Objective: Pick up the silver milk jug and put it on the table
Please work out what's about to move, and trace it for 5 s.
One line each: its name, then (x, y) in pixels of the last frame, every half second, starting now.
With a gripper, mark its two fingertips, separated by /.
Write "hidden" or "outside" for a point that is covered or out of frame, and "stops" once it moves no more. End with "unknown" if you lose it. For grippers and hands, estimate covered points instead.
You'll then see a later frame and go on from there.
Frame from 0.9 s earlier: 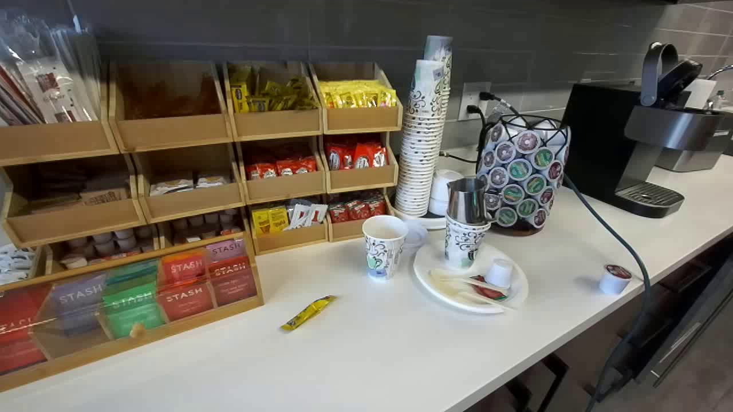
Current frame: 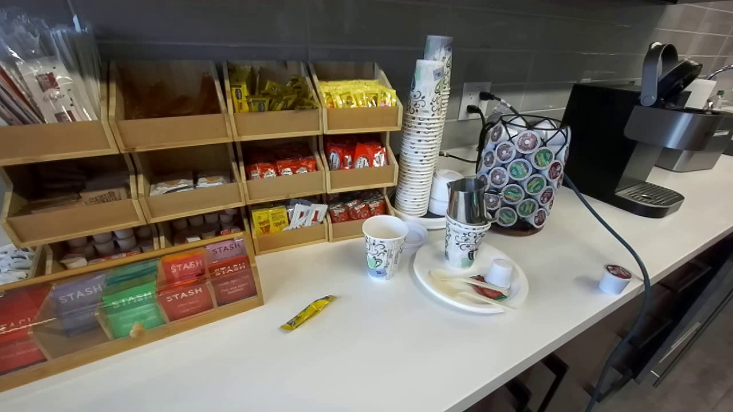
gripper: outside outside outside outside outside outside (662, 148)/(645, 163) (638, 153)/(619, 167) (572, 151)/(552, 169) (525, 170)/(507, 185) (510, 183)/(501, 197)

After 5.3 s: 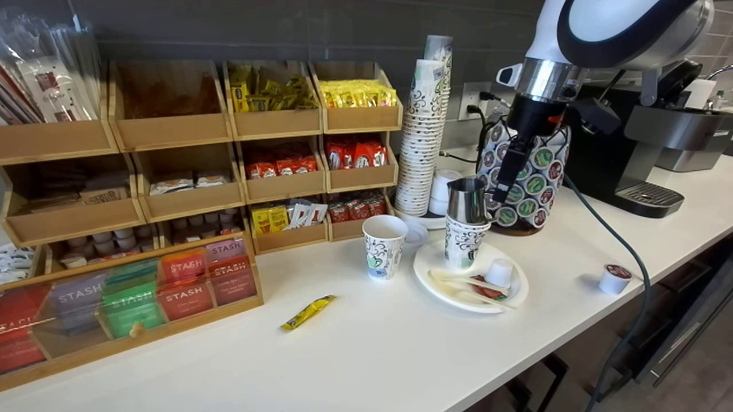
silver milk jug: (467, 206) (467, 205) (465, 203) (465, 191) (461, 190) (449, 221) (436, 252) (415, 279) (391, 301) (389, 315) (389, 315)
gripper: (506, 188)/(499, 201) (495, 190)/(490, 200) (489, 194)/(487, 197) (489, 180)/(488, 183) (485, 169)/(485, 172) (472, 220)/(473, 223) (470, 247)/(471, 250) (437, 261)/(441, 267) (415, 282)/(419, 289) (407, 283)/(422, 302) (444, 238)/(464, 274)

